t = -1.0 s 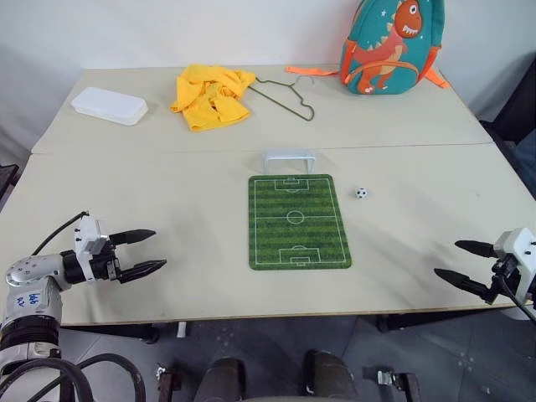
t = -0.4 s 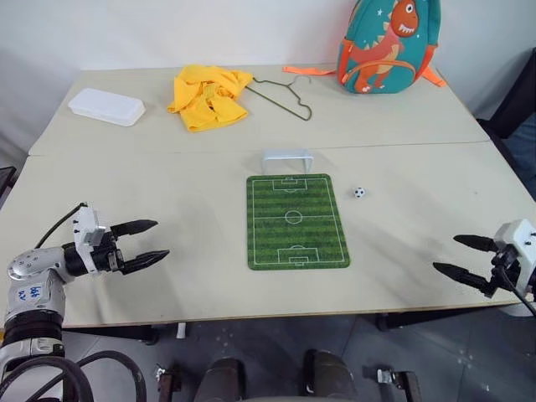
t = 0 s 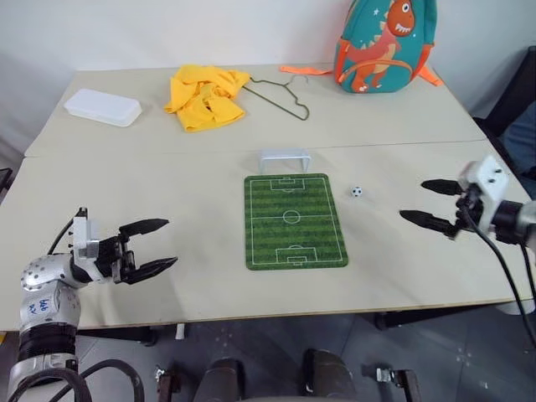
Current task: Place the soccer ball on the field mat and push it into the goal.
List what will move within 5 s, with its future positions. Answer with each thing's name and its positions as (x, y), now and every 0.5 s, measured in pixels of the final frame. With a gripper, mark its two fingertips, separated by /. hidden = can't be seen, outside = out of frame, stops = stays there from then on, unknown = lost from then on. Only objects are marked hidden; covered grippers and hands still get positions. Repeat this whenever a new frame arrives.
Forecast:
small black and white soccer ball: (359, 192) (359, 192) (358, 190) (341, 203) (296, 249) (297, 254) (301, 254) (301, 254) (300, 247) (294, 210) (275, 159)
left gripper: (168, 221)/(178, 259) (174, 253)/(181, 294) (173, 250)/(179, 292) (183, 242)/(188, 285) (193, 243)/(196, 286) (188, 248)/(191, 291) (186, 245)/(190, 288) (185, 240)/(190, 281) (188, 239)/(192, 281) (187, 242)/(191, 284) (190, 244)/(193, 283)
right gripper: (420, 184)/(399, 212) (363, 176)/(345, 197) (352, 184)/(346, 193) (333, 197)/(331, 209) (288, 242)/(286, 255) (288, 249)/(287, 260) (286, 244)/(284, 270) (305, 243)/(305, 265) (301, 265)/(301, 269) (296, 224)/(296, 228) (312, 213)/(312, 217)

